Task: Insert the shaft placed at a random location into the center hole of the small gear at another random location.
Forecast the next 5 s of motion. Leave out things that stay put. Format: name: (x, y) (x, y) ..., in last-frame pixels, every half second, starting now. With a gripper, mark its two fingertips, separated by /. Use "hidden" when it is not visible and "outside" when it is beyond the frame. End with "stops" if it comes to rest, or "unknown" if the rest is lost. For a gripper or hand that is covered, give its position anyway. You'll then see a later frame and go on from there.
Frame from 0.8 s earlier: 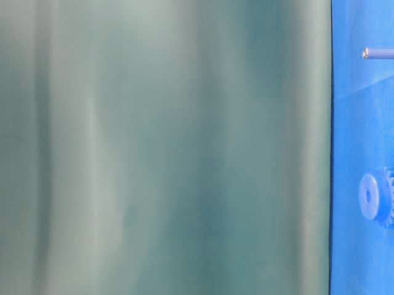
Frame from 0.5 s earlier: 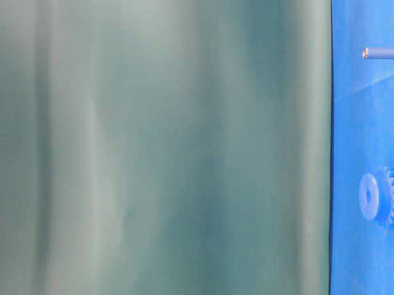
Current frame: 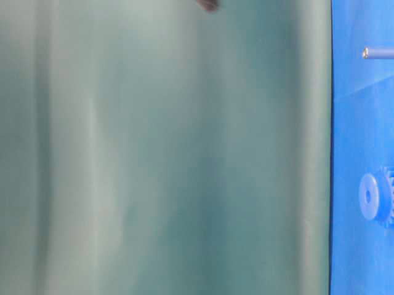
light blue metal shaft: (387, 53) (387, 53) (387, 53) (387, 54) (361, 54) (323, 65) (321, 117) (317, 178) (322, 195) (340, 195) (334, 196)
black robot gripper: outside outside (372, 57)/(353, 56) (372, 58)/(365, 57) (344, 58)/(341, 56) (305, 69)/(302, 67) (304, 121)/(301, 119) (301, 183)/(299, 180) (306, 201)/(304, 198) (323, 201)/(320, 198) (317, 202)/(314, 199)

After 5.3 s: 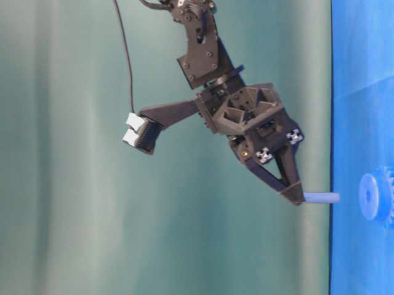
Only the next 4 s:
light blue metal shaft: (316, 197) (333, 197) (339, 198) (327, 200) (319, 198) (344, 197) (361, 197) (382, 197) (382, 197)
black robot gripper: (299, 202)/(297, 199) (316, 203)/(313, 200) (322, 204)/(319, 201) (309, 205)/(307, 202) (302, 203)/(299, 200) (327, 203)/(324, 200) (343, 202)/(341, 199) (365, 203)/(363, 200) (365, 203)/(363, 200)

